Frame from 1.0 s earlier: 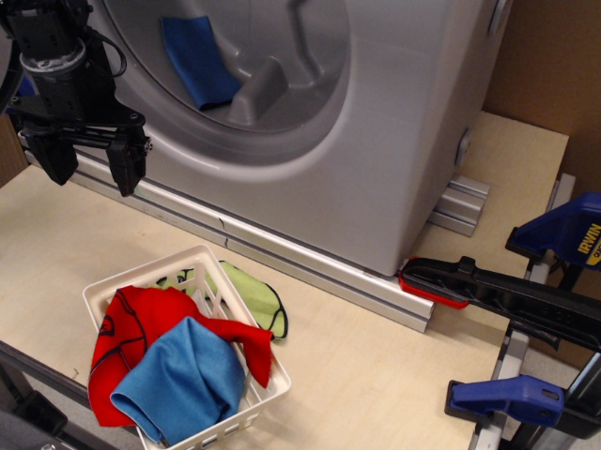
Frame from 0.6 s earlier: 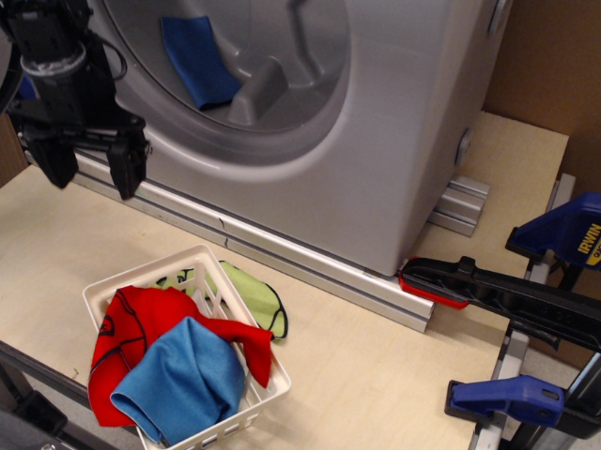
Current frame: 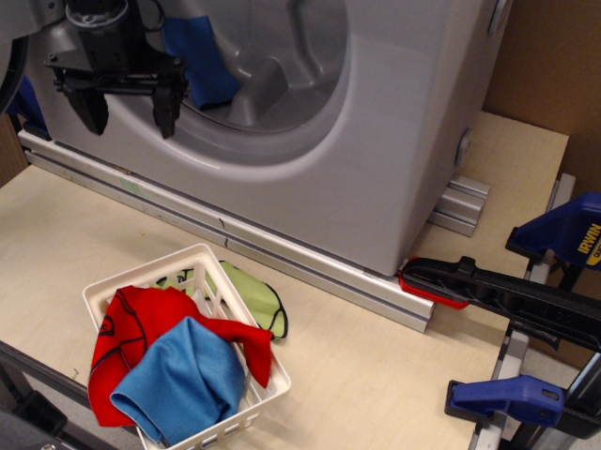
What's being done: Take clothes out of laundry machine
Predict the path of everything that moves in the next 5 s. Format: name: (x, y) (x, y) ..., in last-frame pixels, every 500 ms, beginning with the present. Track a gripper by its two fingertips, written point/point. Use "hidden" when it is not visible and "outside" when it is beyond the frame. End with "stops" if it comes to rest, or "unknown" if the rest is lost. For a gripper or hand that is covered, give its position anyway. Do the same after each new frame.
small folded blue cloth: (199, 62) (199, 62) (199, 62) (207, 65) (214, 67) (213, 74) (156, 91) (174, 130) (186, 195) (173, 252) (161, 280)
black robot gripper: (98, 133)/(167, 137) (125, 113)/(193, 108) (153, 94)/(219, 80) (176, 92)/(214, 84) (199, 91)/(208, 88) (193, 97)/(204, 94) (130, 109)/(143, 106) (139, 146)/(154, 144) (146, 217)/(161, 218) (132, 273)/(148, 273) (120, 300)/(139, 300)

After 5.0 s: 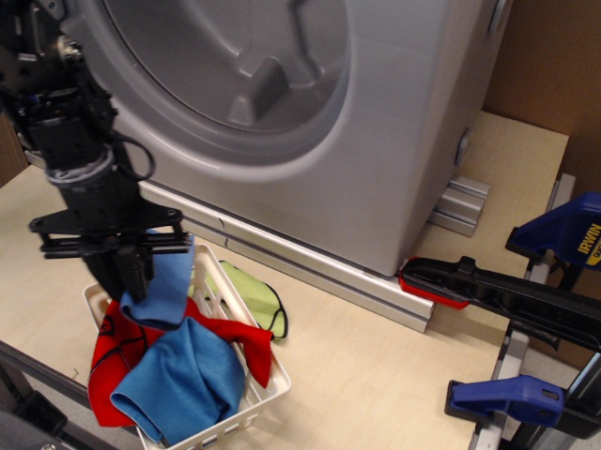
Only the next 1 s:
small folded blue cloth: (161, 280) (154, 290) (153, 292)
black robot gripper: (120, 300)/(139, 300) (100, 291)/(165, 287) (91, 232)/(165, 226)

